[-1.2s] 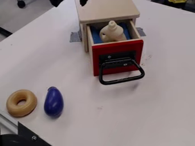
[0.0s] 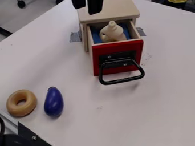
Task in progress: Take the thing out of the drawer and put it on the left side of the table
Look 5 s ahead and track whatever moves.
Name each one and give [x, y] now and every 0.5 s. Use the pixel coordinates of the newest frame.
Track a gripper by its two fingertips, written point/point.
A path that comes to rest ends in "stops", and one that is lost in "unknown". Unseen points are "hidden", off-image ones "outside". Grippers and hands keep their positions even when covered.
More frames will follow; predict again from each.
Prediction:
cream detergent bottle: [113, 37] [113, 37] [113, 37] [113, 37] [113, 37] [114, 36] [114, 36] [115, 39] [116, 41] [117, 40] [112, 29]
black robot gripper: [80, 8]/[95, 13] [95, 23]/[99, 18] [95, 31]/[102, 34] [100, 30]/[106, 33] [104, 28]/[109, 31] [102, 25]/[106, 25] [101, 28]/[106, 25] [107, 31]/[113, 31] [114, 33]/[120, 37] [118, 32]/[123, 37] [111, 14]/[116, 17]

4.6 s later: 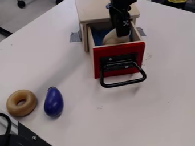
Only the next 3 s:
cream detergent bottle: [117, 39] [111, 27] [86, 11] [72, 12] [60, 18] [51, 31] [46, 49]
black robot gripper: [118, 32]/[124, 36] [109, 9]/[115, 12] [76, 0]/[82, 0] [62, 0]/[68, 0] [50, 2]/[57, 2] [39, 13]/[48, 14] [34, 31]/[42, 32]

